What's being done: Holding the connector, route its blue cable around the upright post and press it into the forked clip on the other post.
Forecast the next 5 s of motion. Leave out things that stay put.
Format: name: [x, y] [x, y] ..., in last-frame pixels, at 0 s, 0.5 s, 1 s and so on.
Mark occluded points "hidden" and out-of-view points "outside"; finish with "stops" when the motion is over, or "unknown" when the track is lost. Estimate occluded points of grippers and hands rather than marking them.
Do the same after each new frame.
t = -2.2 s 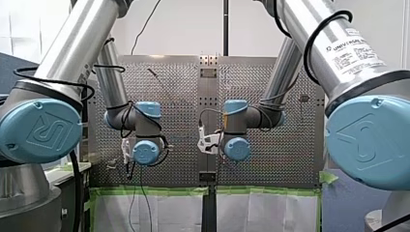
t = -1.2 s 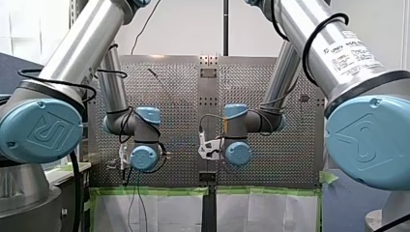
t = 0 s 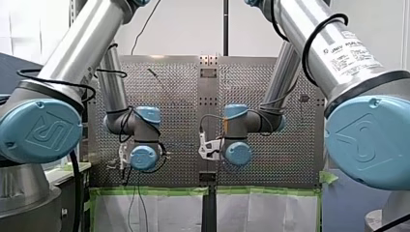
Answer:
blue cable with connector: [145, 174] [144, 165] [144, 156] [143, 147] [142, 138] [140, 129] [137, 129] [135, 130] [129, 126] [123, 123] [124, 126]
robot's left gripper: [159, 149] [161, 140] [160, 121] [153, 104] [151, 82] [145, 55] [141, 46] [140, 54] [134, 52] [127, 53] [132, 67]
robot's right gripper: [221, 143] [219, 133] [214, 109] [213, 81] [211, 74] [211, 67] [207, 68] [205, 64] [202, 70] [202, 70] [205, 71]

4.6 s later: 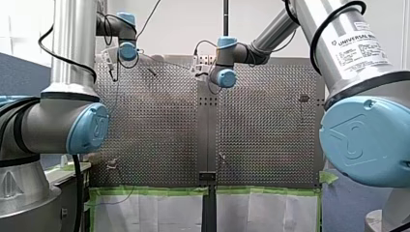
blue cable with connector: [122, 122] [124, 127] [127, 131] [129, 135] [132, 138] [139, 141] [141, 137] [146, 136] [152, 137] [155, 138] [159, 139]
robot's left gripper: [128, 54] [132, 68] [136, 73] [139, 77] [144, 86] [147, 90] [147, 91] [147, 91] [147, 91] [147, 91] [143, 95]
robot's right gripper: [203, 70] [206, 71] [208, 82] [210, 96] [211, 102] [210, 116] [213, 129] [213, 148] [218, 164] [226, 177] [236, 195]

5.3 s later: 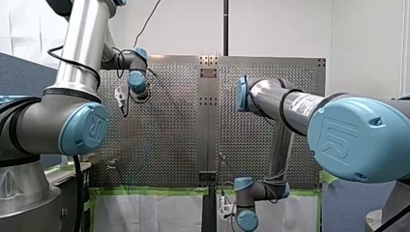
robot's right gripper: [241, 207] [252, 226] outside outside [261, 218] [262, 209] [265, 200] [264, 178] [261, 160] [263, 147] [264, 152]

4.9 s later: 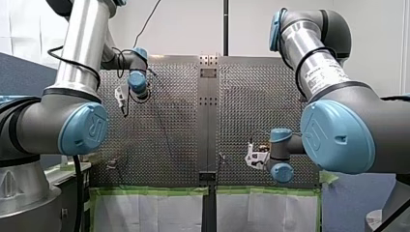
robot's left gripper: [143, 96] [140, 98] [135, 100] [131, 102] [130, 96] [133, 97] [131, 96] [134, 101] [126, 98] [130, 98] [124, 86]

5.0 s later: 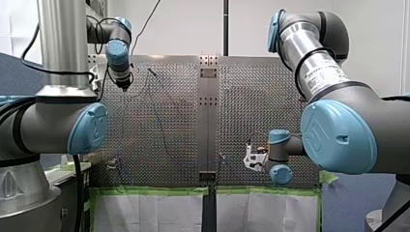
robot's left gripper: [124, 86] [123, 62] [139, 49] [148, 49] [145, 52] [138, 56] [134, 55] [135, 55] [141, 53] [147, 69] [150, 71]

